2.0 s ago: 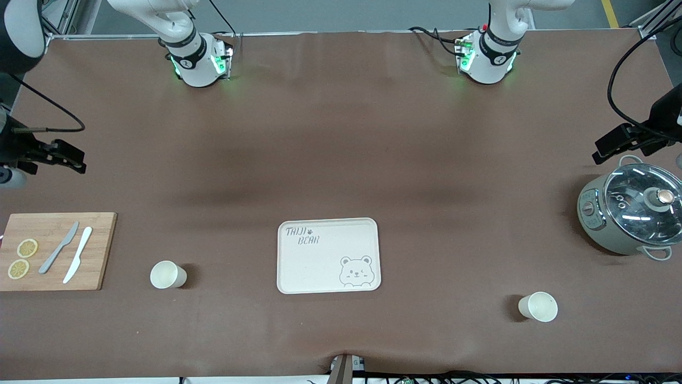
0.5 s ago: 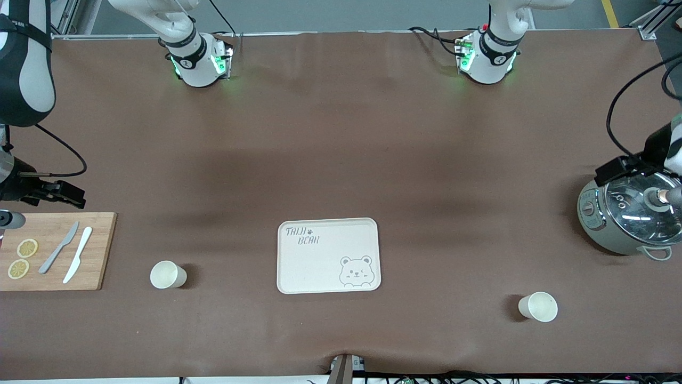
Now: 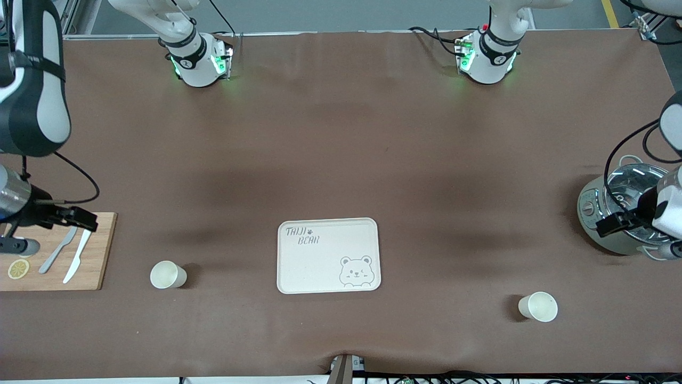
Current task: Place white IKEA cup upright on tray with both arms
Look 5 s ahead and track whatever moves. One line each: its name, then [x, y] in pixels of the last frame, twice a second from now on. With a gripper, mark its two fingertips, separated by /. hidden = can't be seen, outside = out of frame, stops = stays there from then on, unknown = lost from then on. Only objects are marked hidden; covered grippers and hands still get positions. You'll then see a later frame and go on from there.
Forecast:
white cup: [167, 275] [167, 275] [167, 275] [167, 275] [167, 275] [168, 275] [168, 275] [169, 276] [171, 278] [173, 278] [204, 274]
white cup: [538, 307] [538, 307] [538, 307] [538, 307] [538, 307] [538, 308] [538, 308] [525, 304] [504, 297] [482, 289] [447, 280]
robot's left gripper: [601, 234]/[641, 225] [598, 260]/[637, 253] [575, 280]/[611, 274] [552, 295]/[582, 288] [540, 303]/[568, 295] [542, 305]/[557, 300] [550, 306]/[551, 305] [543, 305]/[544, 304] [526, 293]/[527, 293] [491, 285]/[492, 285] [456, 276]/[457, 275]
robot's right gripper: [55, 226]/[95, 229] [89, 260]/[124, 262] [104, 267]/[136, 270] [111, 273]/[142, 276] [127, 274]/[156, 277] [141, 276]/[169, 279] [144, 277]/[172, 280] [152, 279]/[171, 281] [163, 280]/[164, 280] [165, 278]/[166, 279] [193, 270]/[194, 270]

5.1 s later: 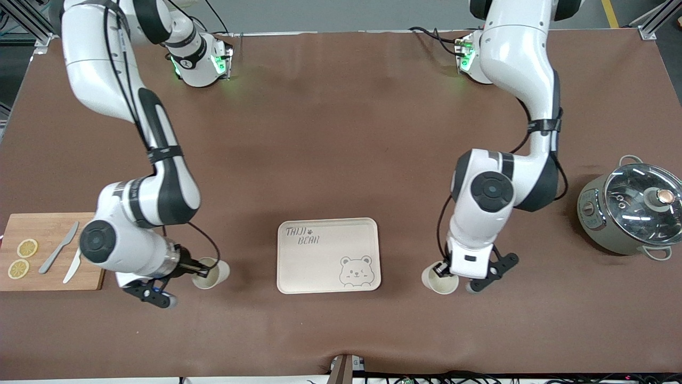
white cup: [211, 273] [248, 269] [271, 270] [296, 268] [301, 266] stops
white cup: [440, 278] [408, 265] [381, 254] [361, 245] [357, 240] stops
robot's left gripper: [449, 273]/[450, 272] [416, 260]/[417, 259] [386, 247]/[386, 246] [371, 241]/[372, 240] [366, 239]/[369, 237] [356, 245]/[377, 232] [362, 255]/[387, 236] [403, 255]/[429, 232] [449, 240]/[478, 218] [508, 223]/[544, 206] [568, 206]/[608, 196]
robot's right gripper: [204, 269]/[205, 269] [241, 263]/[242, 264] [276, 264]/[277, 264] [293, 264]/[294, 265] [297, 263]/[298, 264] [292, 261]/[301, 267] [278, 248]/[303, 264] [244, 218]/[274, 234] [150, 156]/[187, 167] [58, 120]/[99, 126] [46, 137]/[84, 141]

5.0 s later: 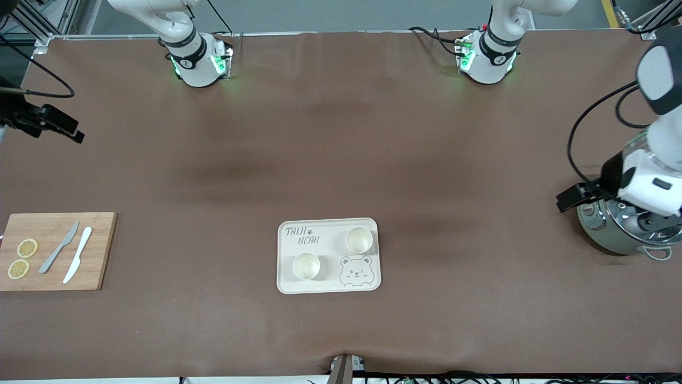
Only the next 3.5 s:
robot's left gripper: [563, 208]/[603, 197] [597, 197]/[639, 191] [601, 196]/[646, 190] [627, 188]/[671, 181] [622, 190]/[663, 185] [618, 180]/[662, 177] [609, 153]/[654, 151] [611, 153]/[658, 152]
robot's right gripper: [44, 135]/[82, 140] [50, 138]/[88, 143] [52, 139]/[90, 144] [53, 140]/[91, 144] [54, 143]/[92, 147] [52, 145]/[90, 149] [50, 152]/[89, 157] [31, 155]/[77, 155]

